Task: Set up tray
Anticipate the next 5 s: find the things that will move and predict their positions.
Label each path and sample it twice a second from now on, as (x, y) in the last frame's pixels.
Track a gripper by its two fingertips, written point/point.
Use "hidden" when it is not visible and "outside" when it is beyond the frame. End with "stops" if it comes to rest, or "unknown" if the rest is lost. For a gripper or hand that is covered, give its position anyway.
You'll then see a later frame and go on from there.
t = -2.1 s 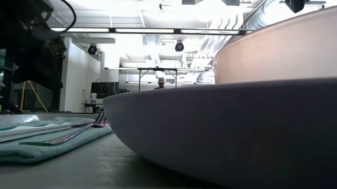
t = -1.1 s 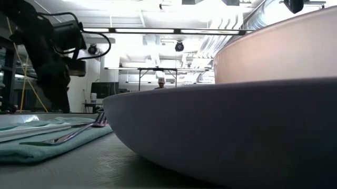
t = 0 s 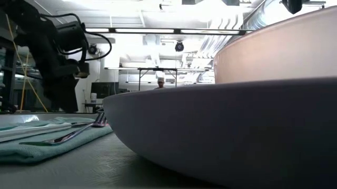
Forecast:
iridescent metal spoon: hidden hidden hidden hidden hidden hidden (78, 62) (65, 35) (66, 11) (57, 9) (36, 50)
robot's left gripper: (72, 115)/(77, 111) (71, 123)/(75, 123) (66, 127)/(70, 129) (66, 127)/(69, 129) (68, 128)/(69, 128) (81, 116)/(81, 116) (96, 72)/(96, 72) (82, 34)/(82, 34) (84, 8)/(84, 8) (82, 4)/(82, 3) (54, 49)/(54, 49)

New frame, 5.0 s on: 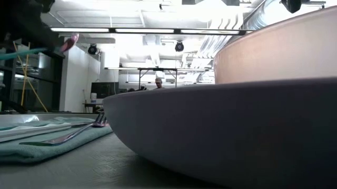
iridescent metal spoon: (36, 50) (42, 72) (47, 81) (53, 71) (55, 65) (55, 88) (55, 105) (54, 115) (54, 117) (56, 119) (58, 121)
robot's left gripper: (54, 49)/(54, 49) (62, 73)/(62, 73) (59, 83)/(59, 82) (80, 75)/(80, 75) (72, 68)/(72, 68) (73, 92)/(73, 92) (69, 104)/(69, 104) (64, 119)/(65, 120) (65, 120)/(68, 121) (65, 117)/(75, 120) (100, 81)/(108, 81)

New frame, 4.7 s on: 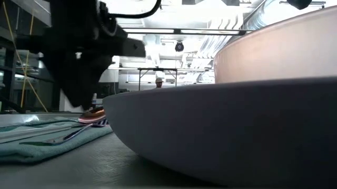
robot's left gripper: (75, 108)/(87, 111) (119, 78)/(120, 78) (134, 85)/(134, 85) (122, 100)/(129, 100) (131, 106)/(136, 106) (133, 108)/(133, 108) (132, 116)/(132, 116) (124, 113)/(126, 113) (120, 93)/(120, 93) (106, 96)/(106, 97) (109, 101)/(109, 102)

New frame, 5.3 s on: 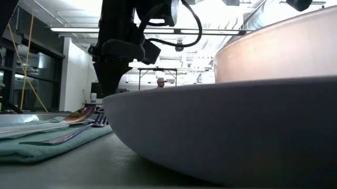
iridescent metal spoon: (52, 123) (47, 122) (45, 122) stops
robot's left gripper: (108, 103)/(108, 104) (95, 113)/(95, 114) (89, 112)/(89, 113) (104, 103)/(105, 103) (145, 88)/(146, 88) (177, 54)/(178, 53) (139, 30)/(139, 28) (139, 26)/(138, 24) (112, 16)/(111, 15) (96, 21)/(94, 19) (91, 39)/(90, 38)
robot's right gripper: outside outside outside outside outside outside outside outside outside (269, 13)/(269, 13) (266, 25)/(266, 25)

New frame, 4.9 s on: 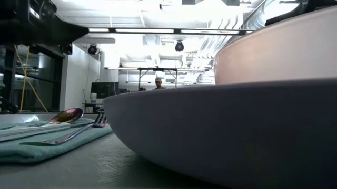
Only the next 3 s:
robot's left gripper: (89, 32)/(88, 31) (90, 42)/(89, 41) (89, 42)/(89, 43) (86, 54)/(85, 55) stops
robot's right gripper: (266, 24)/(266, 24) (265, 26)/(265, 26) (267, 43)/(267, 43) (279, 47)/(279, 47) stops

